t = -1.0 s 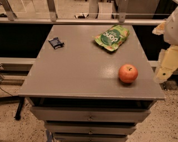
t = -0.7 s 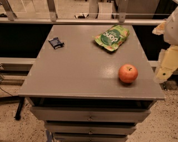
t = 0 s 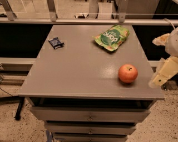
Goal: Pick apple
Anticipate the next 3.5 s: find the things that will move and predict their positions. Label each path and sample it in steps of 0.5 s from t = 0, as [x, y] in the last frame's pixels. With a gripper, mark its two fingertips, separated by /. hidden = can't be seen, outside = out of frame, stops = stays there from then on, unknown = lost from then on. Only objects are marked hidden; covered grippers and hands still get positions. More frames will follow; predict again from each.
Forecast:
red apple: [128, 73] [128, 73] [128, 73] [128, 74] [128, 74] [128, 74] [130, 69] [133, 63]
robot gripper: [150, 85]/[153, 42] [144, 87]/[149, 46] [137, 88]/[144, 51] [132, 87]/[139, 56] [128, 86]/[134, 62] [125, 85]/[130, 66] [127, 78]/[132, 61] [130, 73]/[135, 55]

